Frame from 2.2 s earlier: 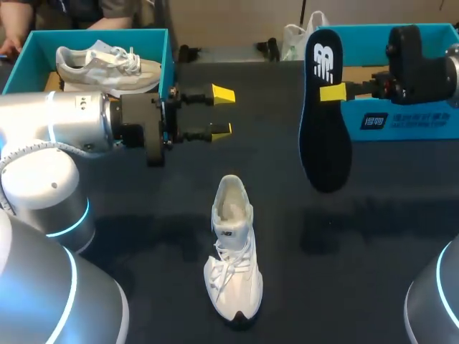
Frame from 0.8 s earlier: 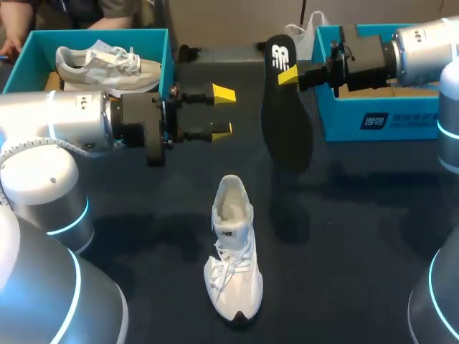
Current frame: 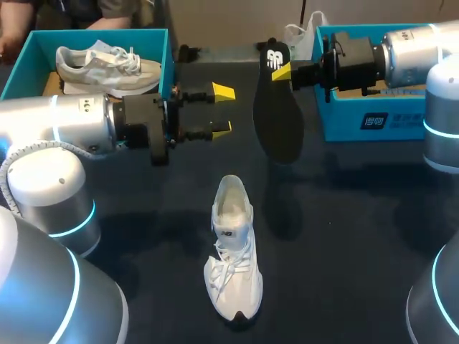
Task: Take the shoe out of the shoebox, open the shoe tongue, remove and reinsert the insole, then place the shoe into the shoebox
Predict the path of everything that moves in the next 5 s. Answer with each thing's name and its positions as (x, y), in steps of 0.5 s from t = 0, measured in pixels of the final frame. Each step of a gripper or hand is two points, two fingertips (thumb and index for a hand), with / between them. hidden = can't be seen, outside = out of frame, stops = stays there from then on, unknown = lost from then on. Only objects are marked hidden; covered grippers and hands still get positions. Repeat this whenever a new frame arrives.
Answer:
black and blue insole: (278, 105) (277, 105) (276, 105) (276, 102) (277, 99) (277, 98) (265, 107) (245, 122) (229, 118) (217, 94) (213, 100)
robot's left gripper: (233, 97)/(230, 126) (242, 90)/(239, 121) (262, 92)/(259, 113) (272, 93)/(270, 106) (273, 94)/(272, 101) (275, 98)/(274, 100) (266, 101)/(266, 104) (242, 114)/(242, 117) (227, 113)/(227, 116) (215, 96)/(215, 99) (211, 101)/(212, 103)
robot's right gripper: (272, 80)/(273, 81) (271, 79)/(271, 80) (271, 79)/(271, 80) (271, 79)/(271, 80) (271, 79)/(271, 80) (271, 79)/(271, 80) (274, 70)/(276, 85) (286, 60)/(290, 94) stops

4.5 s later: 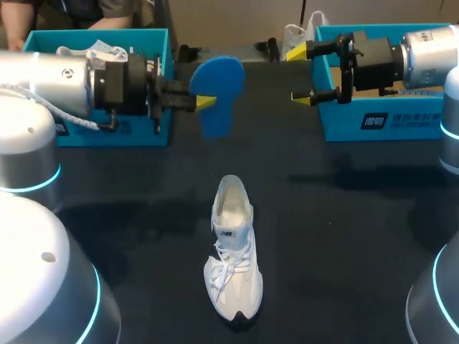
black and blue insole: (217, 94) (213, 100) (210, 106) (215, 110) (223, 115) (230, 119) stops
robot's left gripper: (215, 96)/(215, 99) (211, 101)/(212, 103) (210, 105)/(210, 106) (214, 103)/(214, 103) (227, 103)/(227, 102) stops
robot's right gripper: (287, 61)/(291, 95) (287, 61)/(291, 95) (287, 61)/(291, 95) (287, 61)/(291, 95) (287, 61)/(291, 95) (286, 62)/(292, 96) (284, 52)/(300, 84) (266, 35)/(296, 62) (243, 42)/(284, 60) (220, 60)/(265, 71) (221, 58)/(266, 67)

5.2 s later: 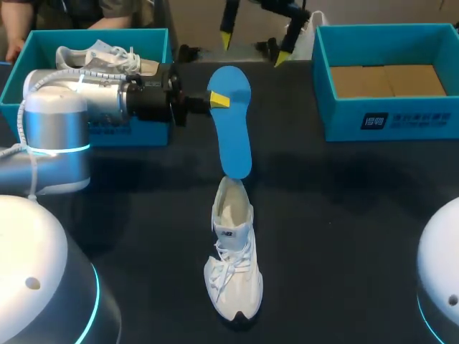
black and blue insole: (232, 120) (232, 120) (232, 120) (226, 111) (219, 96) (210, 74) (206, 68) (209, 77) (215, 88) (219, 96) (220, 95)
robot's left gripper: (229, 106)/(229, 104) (229, 106)/(229, 104) (229, 106)/(229, 104) (228, 104)/(228, 102) (217, 85)/(217, 85) (207, 76)/(207, 76) (207, 77)/(207, 78) (209, 84)/(210, 87) (214, 91)/(215, 93) (219, 95)/(220, 97) (218, 95)/(218, 96)
robot's right gripper: (229, 51)/(272, 65) (250, 48)/(287, 74) (258, 56)/(285, 88) (267, 61)/(283, 97) (272, 65)/(281, 102) stops

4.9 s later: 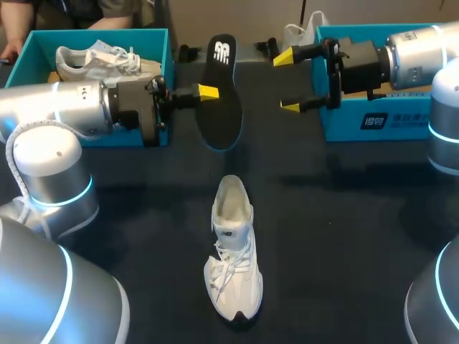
black and blue insole: (219, 95) (220, 93) (221, 95) (223, 97) (227, 96) (227, 97) (227, 97) (227, 97) (227, 98) (233, 99) (239, 99)
robot's left gripper: (218, 95)/(218, 97) (219, 93)/(219, 95) (218, 92)/(218, 94) (221, 94)/(221, 96) (225, 94)/(225, 96) (225, 95)/(225, 97) (224, 95)/(224, 96) (224, 95)/(224, 96) (226, 95)/(225, 96) (216, 88)/(214, 111) (207, 83)/(198, 116)
robot's right gripper: (274, 66)/(280, 103) (259, 84)/(265, 116) (249, 93)/(255, 122) (233, 97)/(243, 125) (225, 105)/(232, 123) (226, 108)/(230, 120) (226, 108)/(230, 118) (226, 109)/(229, 118) (227, 112)/(228, 114) (232, 113)/(233, 114) (238, 115)/(238, 116)

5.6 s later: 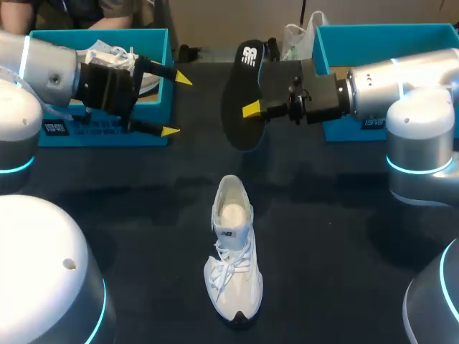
black and blue insole: (244, 98) (246, 102) (249, 106) (252, 110) (247, 121) (241, 132) (240, 138) (240, 143) (239, 146) (238, 150) (236, 151)
robot's left gripper: (189, 87)/(179, 128) (191, 85)/(178, 125) (191, 104)/(182, 140) (186, 121)/(182, 152) (195, 150)/(190, 176) (197, 155)/(192, 181) (197, 171)/(194, 198) (197, 172)/(193, 198) (195, 178)/(192, 205) (201, 192)/(199, 221) (203, 194)/(201, 223)
robot's right gripper: (243, 115)/(244, 115) (244, 116)/(244, 117) (249, 122)/(249, 122) (248, 131)/(248, 131) (239, 146)/(240, 146) (238, 153)/(239, 153) (238, 163)/(238, 163) (237, 163)/(238, 163) (236, 167)/(236, 167) (232, 173)/(233, 173) (230, 176)/(231, 176)

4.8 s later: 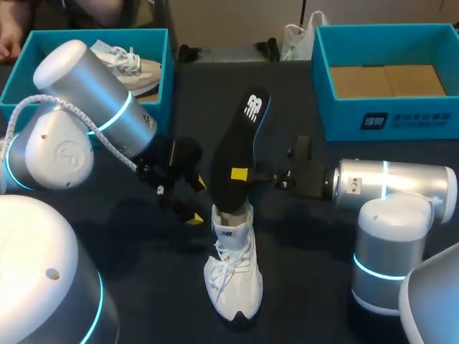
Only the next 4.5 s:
black and blue insole: (237, 152) (234, 149) (235, 145) (235, 142) (233, 143) (234, 146) (234, 151) (235, 156) (235, 173) (234, 183)
human hand: (17, 54)/(6, 56) (16, 53)/(3, 54) (16, 50)/(2, 52) (16, 50)/(2, 53) (16, 52)/(3, 55) (16, 55)/(4, 58) (18, 54)/(8, 61) (20, 53)/(12, 64) stops
robot's left gripper: (202, 192)/(199, 222) (204, 198)/(202, 227) (208, 199)/(205, 228) stops
robot's right gripper: (232, 175)/(232, 175) (228, 175)/(229, 175) (231, 170)/(231, 170) (231, 169)/(231, 169) (229, 169)/(230, 169) (231, 174)/(231, 173) (234, 179)/(234, 179) (232, 184)/(232, 184) (232, 201)/(232, 201) (232, 213)/(232, 212)

